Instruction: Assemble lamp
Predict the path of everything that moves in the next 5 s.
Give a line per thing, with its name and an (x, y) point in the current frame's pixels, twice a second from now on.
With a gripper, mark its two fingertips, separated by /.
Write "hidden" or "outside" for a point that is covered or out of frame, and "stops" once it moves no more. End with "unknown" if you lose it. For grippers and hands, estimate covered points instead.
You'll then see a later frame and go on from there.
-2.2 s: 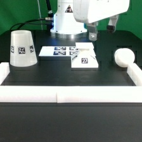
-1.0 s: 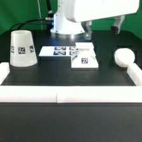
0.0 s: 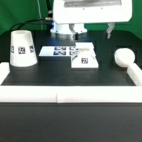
white lamp base: (85, 56) (85, 56) (85, 56) (85, 56) (85, 56) (84, 56) (87, 58) (94, 64) (101, 70) (111, 74) (122, 79)
gripper: (79, 39)/(105, 38) (74, 39)/(98, 38) (74, 40)/(97, 39) (73, 44)/(95, 44) (73, 48)/(95, 47) (76, 48)/(92, 47) (77, 48)/(94, 47) (83, 55)/(102, 54) (91, 60)/(111, 59) (103, 64)/(124, 63) (113, 70)/(136, 68)

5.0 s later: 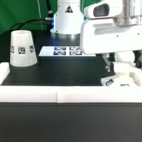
gripper: (113, 70)/(136, 68) (114, 70)/(137, 68) (108, 64)/(136, 62) (102, 47)/(127, 45) (111, 40)/(135, 38) (113, 41)/(137, 39) (117, 47)/(140, 45) (116, 47)/(138, 45) (116, 49)/(138, 47) (116, 50)/(137, 49) (115, 55)/(137, 53)

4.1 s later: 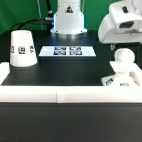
white light bulb: (124, 57) (124, 57) (124, 57) (124, 57) (123, 53) (122, 49) (121, 44) (119, 40) (118, 35) (117, 34) (115, 34)
gripper: (116, 49)/(138, 48) (116, 51)/(138, 50) (115, 56)/(136, 55) (113, 58)/(134, 57) (114, 59)/(131, 58) (112, 55)/(129, 53) (109, 39)/(128, 36) (109, 43)/(128, 41) (107, 38)/(126, 35) (106, 37)/(125, 34) (104, 35)/(122, 33)

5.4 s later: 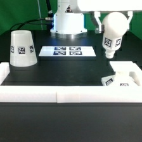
white light bulb: (114, 33) (118, 32) (121, 32) (124, 31) (125, 31) (126, 35) (128, 39) (127, 42) (125, 44) (126, 45) (129, 44)
gripper: (102, 33)/(121, 32) (101, 26)/(121, 26) (110, 25)/(130, 25) (113, 28)/(133, 28) (112, 27)/(132, 28) (114, 31)/(133, 32) (116, 36)/(135, 36) (115, 40)/(134, 39) (114, 41)/(132, 42) (111, 42)/(132, 43) (117, 34)/(139, 34)

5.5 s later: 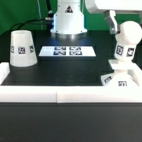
gripper: (118, 33)/(140, 32) (118, 37)/(140, 33) (118, 40)/(140, 36) (120, 40)/(138, 36) (119, 39)/(140, 37) (115, 39)/(141, 38) (114, 39)/(140, 38) (117, 39)/(139, 38) (115, 41)/outside (114, 42)/outside (117, 42)/outside

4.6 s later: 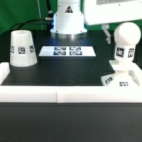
white light bulb: (126, 45) (126, 45) (126, 45) (126, 45) (126, 45) (126, 45) (124, 45) (122, 46) (122, 46) (125, 47) (125, 47)
gripper: (114, 42)/outside (118, 41)/(141, 38) (123, 41)/(138, 38) (126, 42)/(132, 39) (126, 42)/(131, 39) (120, 42)/(135, 40) (113, 41)/(137, 39) (108, 42)/(135, 41) (108, 42)/(134, 41) (105, 43)/(136, 41) (112, 44)/(137, 41)

